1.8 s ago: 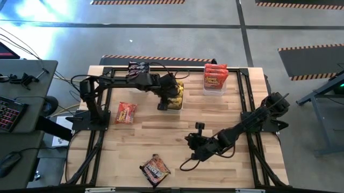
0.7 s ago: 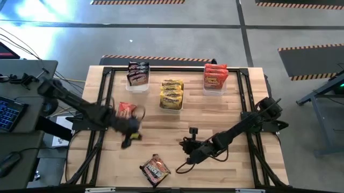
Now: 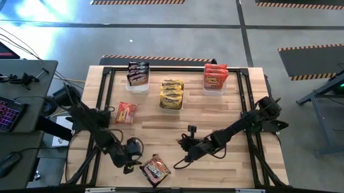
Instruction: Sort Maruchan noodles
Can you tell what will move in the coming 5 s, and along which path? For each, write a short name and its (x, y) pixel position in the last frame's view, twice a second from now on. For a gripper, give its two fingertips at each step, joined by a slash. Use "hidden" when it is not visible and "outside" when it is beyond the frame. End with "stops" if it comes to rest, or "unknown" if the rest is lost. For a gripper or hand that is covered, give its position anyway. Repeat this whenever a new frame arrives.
black noodle packet: (155, 170) (155, 170) (155, 168) (155, 168) (155, 168) (158, 168) (163, 168) stops
robot's left gripper: (142, 156)/(141, 163) (145, 162)/(144, 166) (148, 158)/(148, 158) (144, 158)/(144, 160) (143, 156)/(142, 165) (148, 160)/(148, 160) (155, 160)/(155, 160) (159, 158)/(159, 158) stops
robot's right gripper: (178, 142)/(178, 142) (178, 143)/(178, 143) (173, 144)/(174, 143) (167, 146)/(167, 137) (167, 147)/(167, 138) (167, 147)/(167, 138) (166, 152)/(165, 143) (169, 156)/(166, 147) (169, 162)/(166, 154) (167, 165)/(166, 157) (167, 168)/(165, 161)

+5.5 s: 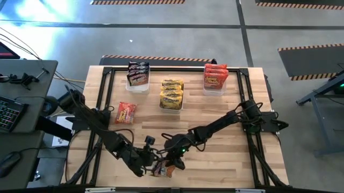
black noodle packet: (163, 167) (161, 166) (158, 162) (157, 160) (156, 158) (155, 156) (154, 156) (150, 147) (142, 126) (136, 106) (136, 95)
robot's left gripper: (158, 157)/(158, 159) (151, 160)/(150, 166) (150, 163)/(150, 168) (151, 154)/(151, 164) (155, 153)/(155, 164) (154, 149)/(155, 159) (154, 152)/(154, 157) (147, 148)/(147, 151) (140, 125)/(139, 128) (131, 100)/(131, 103) (134, 78)/(134, 81)
robot's right gripper: (166, 167)/(165, 162) (163, 165)/(162, 162) (161, 160)/(160, 157) (161, 160)/(160, 156) (161, 159)/(160, 155) (159, 157)/(158, 153) (158, 156)/(157, 152) (160, 157)/(159, 150) (166, 154)/(165, 150) (167, 148)/(167, 147) (167, 148)/(167, 148)

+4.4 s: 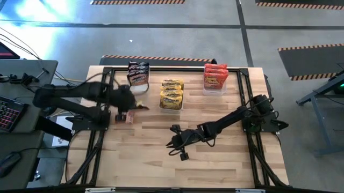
black noodle packet: (136, 108) (136, 97) (136, 86) (137, 80) (137, 80) (136, 82) stops
robot's left gripper: (132, 105)/(132, 108) (133, 81)/(133, 84) (134, 77)/(134, 80) (136, 77)/(136, 79) (136, 78)/(136, 80) (135, 81)/(135, 83) (135, 78)/(135, 83) (136, 69)/(136, 75) (136, 69)/(137, 74) (138, 92)/(139, 94) (132, 117)/(132, 118)

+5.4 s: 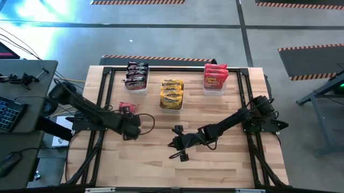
red noodle packet: (126, 113) (126, 111) (124, 111) (122, 113) (122, 113) (121, 113) (123, 114) (135, 122) (150, 135) (152, 142) (152, 144)
robot's left gripper: (131, 118)/(132, 123) (130, 118)/(131, 122) (132, 129)/(132, 129) (146, 134)/(146, 134) (129, 121)/(130, 126) (125, 116)/(126, 122) (125, 120)/(125, 120) (136, 127)/(136, 127) (148, 145)/(148, 145) (145, 153)/(145, 157) (136, 141)/(139, 144)
robot's right gripper: (168, 146)/(168, 146) (168, 146)/(168, 146) (173, 145)/(173, 145) (176, 141)/(176, 141) (176, 140)/(176, 140) (176, 140)/(176, 140) (176, 140)/(176, 140) (175, 142)/(175, 139) (169, 146)/(170, 138) stops

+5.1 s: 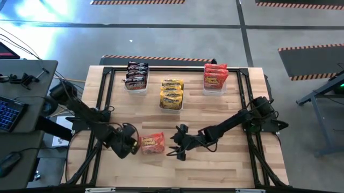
red noodle packet: (152, 144) (154, 144) (156, 144) (157, 147) (158, 150) (158, 150) (159, 150) (158, 150) stops
robot's left gripper: (134, 140)/(137, 142) (140, 137)/(143, 139) (143, 134)/(146, 137) (146, 135)/(147, 137) (154, 138)/(154, 138) (155, 138)/(155, 138) stops
robot's right gripper: (169, 147)/(170, 139) (169, 147)/(170, 139) (169, 147)/(170, 139) (169, 147)/(170, 139) (166, 143)/(168, 137) (161, 149)/(163, 145) (159, 151)/(161, 146) (159, 150)/(161, 145) (159, 149)/(162, 145) (158, 151)/(160, 148) (158, 151)/(160, 149)

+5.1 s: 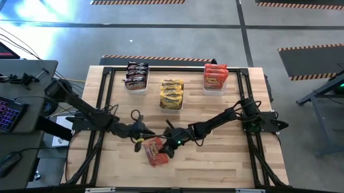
red noodle packet: (156, 152) (168, 138) (178, 125) (180, 126) (176, 134) (173, 140) (173, 141) (173, 142) (172, 145) (174, 146) (177, 147)
robot's left gripper: (156, 135)/(156, 137) (147, 131)/(147, 133) (147, 133)/(147, 133) (148, 137)/(149, 138) (152, 133)/(153, 133) (157, 130)/(158, 133) (160, 127)/(162, 131) (163, 131)/(165, 135) (164, 135)/(164, 140) (166, 138)/(166, 138) (171, 139)/(171, 139)
robot's right gripper: (159, 152)/(160, 149) (167, 144)/(167, 141) (178, 136)/(178, 133) (185, 128)/(187, 121) (181, 130)/(181, 129) (174, 140)/(174, 139) (172, 139)/(172, 139) (171, 139)/(171, 139) (171, 139)/(171, 139) (175, 139)/(176, 133) (176, 144)/(177, 137)

